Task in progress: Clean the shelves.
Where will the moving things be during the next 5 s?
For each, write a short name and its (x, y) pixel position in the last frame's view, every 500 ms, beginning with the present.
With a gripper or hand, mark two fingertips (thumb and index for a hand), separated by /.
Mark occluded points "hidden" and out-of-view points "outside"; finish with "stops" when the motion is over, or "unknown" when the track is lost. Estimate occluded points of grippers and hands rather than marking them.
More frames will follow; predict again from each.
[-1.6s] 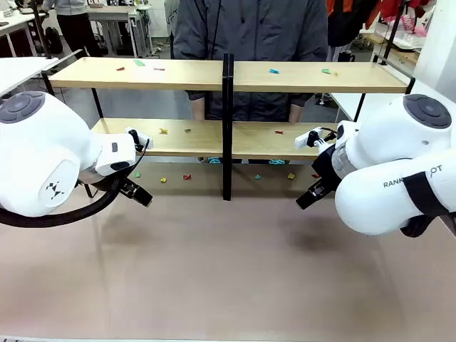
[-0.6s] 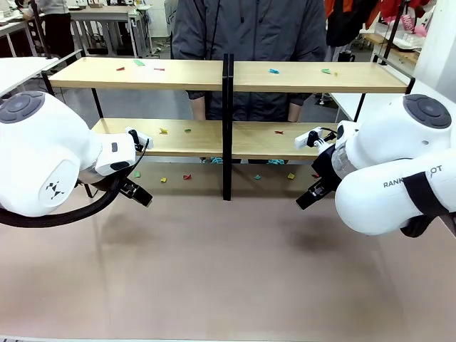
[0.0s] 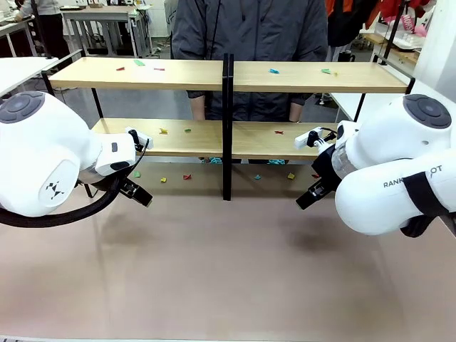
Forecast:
turquoise microfiber duster: (266, 161) (266, 161) (266, 161) (266, 161) (258, 152) (261, 100) (266, 23) (286, 9) (300, 8) (324, 13) (333, 19)
hand on the right: (285, 152)/(287, 160) (285, 151)/(287, 159) (286, 150)/(288, 159) (286, 150)/(288, 158) (274, 137)/(273, 148) (276, 91)/(271, 102) (274, 24)/(261, 36) (278, 0)/(271, 4) (290, 4)/(284, 7) (303, 21)/(292, 28) (303, 24)/(292, 29)
robot's left gripper: (149, 205)/(125, 190) (140, 169)/(125, 152) (9, 82)/outside (29, 93)/(16, 76) stops
robot's right gripper: (323, 189)/(299, 205) (348, 168)/(324, 180) (444, 115)/(422, 124) (442, 111)/(420, 122) (448, 96)/(424, 107) outside/(444, 66) outside/(444, 64) outside/(444, 64) outside/(444, 64) outside/(444, 64) outside/(446, 13)

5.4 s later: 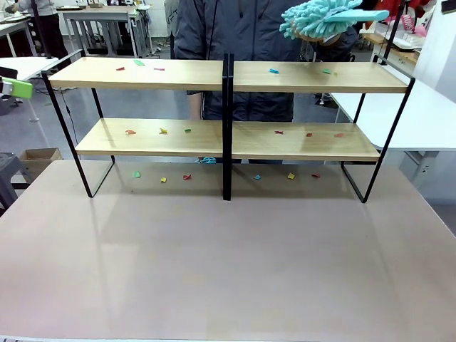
turquoise microfiber duster: (332, 19) (331, 21) (331, 21) (331, 21) (330, 22) (330, 23) (333, 19) (392, 25) (438, 87) (450, 141) (453, 126)
turquoise microfiber duster: (207, 160) (207, 160) (207, 160) (208, 160) (209, 160) (211, 160) (216, 160) (217, 160) hidden hidden hidden
hand on the left: (204, 155)/(199, 160) (204, 155)/(199, 160) (205, 155)/(200, 160) (205, 155)/(200, 160) (206, 155)/(201, 160) (208, 154)/(203, 160) (217, 153)/(213, 160) (214, 154)/(209, 160) (207, 157)/(203, 162) (206, 159)/(201, 163) (211, 156)/(205, 161)
hand on the right: (303, 24)/(292, 31) (303, 26)/(293, 33) (303, 26)/(293, 33) (303, 26)/(293, 32) (305, 27)/(295, 34) (305, 32)/(297, 41) (304, 54)/(302, 65) (308, 129)/(310, 138) (286, 157)/(291, 162) (288, 159)/(293, 163) (285, 154)/(288, 160)
robot's right gripper: outside (414, 28)/outside (354, 42)/outside (347, 34)/(341, 9) (344, 26)/(343, 20) (343, 34)/(341, 28) (349, 29)/(348, 22) outside outside outside outside

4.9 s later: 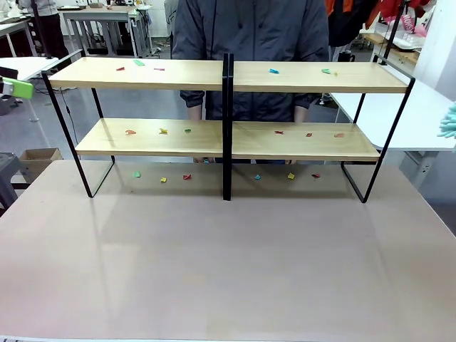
turquoise microfiber duster: (453, 123) (450, 137) (450, 137) (402, 150) (354, 164) (332, 163) (276, 151) (236, 145) (219, 141) (214, 138) (204, 141)
turquoise microfiber duster: hidden (235, 160) (269, 128) (260, 103) (251, 78) (239, 36) (216, 31) (189, 46) (139, 44) (119, 44) (82, 43)
pink paper scrap: (159, 69) (159, 69) (159, 69) (159, 69) (159, 69) (159, 69) (159, 69) (159, 69) hidden hidden (39, 89)
hand on the left: (209, 158)/(202, 162) (222, 145)/(217, 153) (251, 117)/(241, 125) (237, 91)/(229, 98) (223, 65)/(217, 71) (212, 30)/(214, 35) (198, 18)/(206, 17) (175, 24)/(187, 21) (147, 20)/(155, 30) (133, 20)/(141, 31) (106, 21)/(116, 35)
hand on the right: (287, 158)/(291, 162) (274, 140)/(273, 150) (273, 118)/(268, 128) (282, 126)/(280, 136) (291, 135)/(293, 145) (292, 139)/(295, 148) outside outside outside outside outside
robot's right gripper: outside outside outside outside outside (430, 180)/(428, 184) (313, 154)/(309, 157) (268, 160)/(264, 162) (248, 159)/(243, 161) (231, 159)/(226, 160) (221, 164)/(215, 164)

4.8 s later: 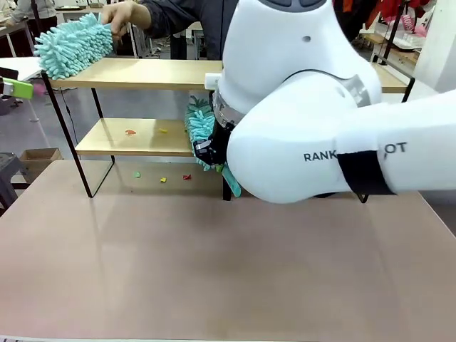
turquoise microfiber duster: (211, 143) (193, 138) (173, 136) (136, 146) (137, 156) (188, 162) (321, 146) (441, 58) (451, 29) (451, 29) (448, 37)
turquoise microfiber duster: (81, 43) (84, 43) (90, 36) (218, 37) hidden hidden hidden (285, 162) (234, 159) (244, 106) (245, 98)
orange paper scrap: (130, 132) (130, 132) (130, 132) (96, 141) (70, 186) (58, 219) stops
yellow paper scrap: (163, 131) hidden hidden hidden hidden (95, 206) stops
green paper scrap: (187, 130) hidden hidden hidden hidden (96, 202) stops
hand on the left: (105, 21)/(115, 34) (108, 21)/(117, 35) (114, 17)/(124, 32) outside outside outside (213, 152)/(208, 157) (216, 159)/(210, 162) (216, 140)/(211, 147) (222, 71)/(218, 79) (235, 61)/(239, 66)
hand on the right: outside outside outside (299, 143)/(301, 152) (303, 143)/(305, 152) (304, 145)/(307, 154) (301, 153)/(305, 159) (302, 159)/(308, 163) (300, 147)/(303, 156) (309, 144)/(311, 154) (309, 143)/(311, 153)
robot's right gripper: (224, 168)/(219, 168) (210, 162)/(205, 163) (186, 157)/(182, 157) (155, 161)/(151, 162) (148, 170)/(144, 171) (228, 169)/(226, 170) (395, 169)/(395, 170) outside outside outside outside

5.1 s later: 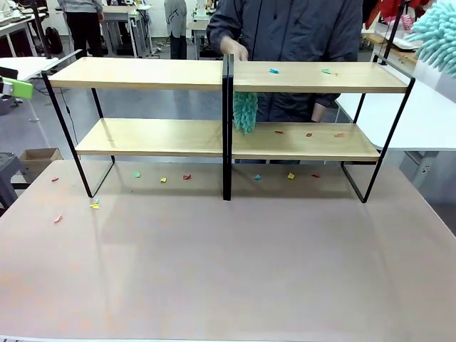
turquoise microfiber duster: (447, 39) (447, 39) (447, 39) (447, 38) (429, 125) (424, 123) (424, 119) (382, 79) (343, 57) (331, 65) (338, 70)
turquoise microfiber duster: (244, 100) (268, 106) (292, 112) (314, 116) (325, 117) (333, 118) (349, 120) (313, 109) (262, 135) hidden hidden
red paper scrap: (279, 133) (297, 134) (315, 135) (336, 136) hidden (360, 138) (360, 182) stops
orange paper scrap: (339, 135) (339, 135) (339, 135) (345, 135) hidden hidden hidden (356, 180) stops
hand on the left: (237, 63)/(244, 67) (260, 74)/(267, 76) (283, 85)/(290, 86) (301, 93)/(309, 90) (308, 90)/(317, 90) (315, 89)/(324, 90) (321, 89)/(331, 91) (288, 96)/(289, 103) (245, 114)/(240, 122) (220, 142)/(215, 149) (218, 152)/(214, 158)
hand on the right: (309, 143)/(311, 152) (311, 141)/(314, 151) (314, 140)/(317, 149) outside outside outside outside (314, 142)/(317, 152) (313, 143)/(316, 153) (303, 150)/(305, 158) (297, 153)/(298, 161)
robot's right gripper: outside outside outside outside outside outside outside outside (358, 62)/(352, 62) (355, 81)/(349, 82) (379, 84)/(373, 85)

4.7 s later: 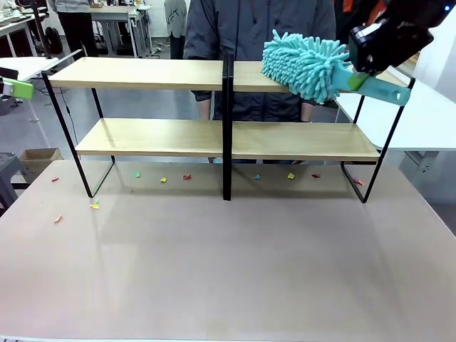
turquoise microfiber duster: (332, 73) (343, 69) (353, 65) (364, 62) (374, 58) (385, 54) (395, 51) (406, 47) (390, 48) (400, 63) (425, 60)
hand on the left: (216, 155)/(212, 161) (219, 150)/(216, 155) (221, 145)/(221, 149) (224, 140)/(226, 144) (227, 135)/(230, 138) (230, 130)/(235, 132) (233, 125)/(240, 126) (236, 120)/(244, 120) (237, 119)/(247, 120) (237, 120)/(246, 125) (247, 122)/(256, 126)
hand on the right: (296, 154)/(297, 162) (297, 152)/(298, 160) (298, 151)/(299, 159) (298, 149)/(300, 157) (299, 147)/(300, 156) (300, 145)/(301, 154) (300, 144)/(302, 153) stops
robot's right gripper: (359, 85)/(353, 86) (410, 78)/(403, 79) outside (420, 61)/(414, 59) outside outside outside outside (419, 60)/(413, 59) (427, 74)/(420, 74) outside/(452, 69)

